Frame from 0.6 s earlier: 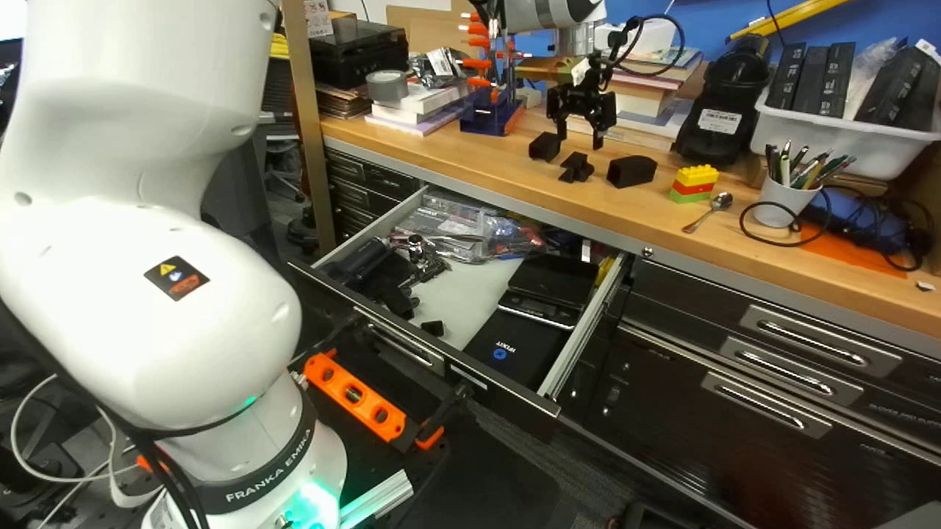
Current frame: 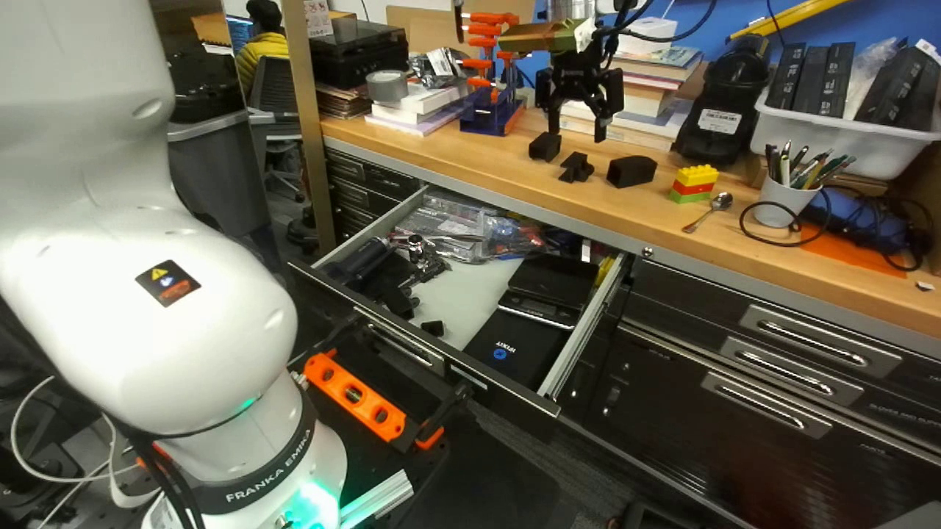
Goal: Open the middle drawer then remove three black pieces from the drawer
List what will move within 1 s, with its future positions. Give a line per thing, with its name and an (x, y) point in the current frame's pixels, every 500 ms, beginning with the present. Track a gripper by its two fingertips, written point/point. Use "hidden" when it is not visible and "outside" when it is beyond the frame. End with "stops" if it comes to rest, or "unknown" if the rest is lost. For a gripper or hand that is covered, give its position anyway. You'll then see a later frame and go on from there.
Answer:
gripper: (601, 141)/(558, 135) (601, 166)/(543, 157) (588, 139)/(524, 129)

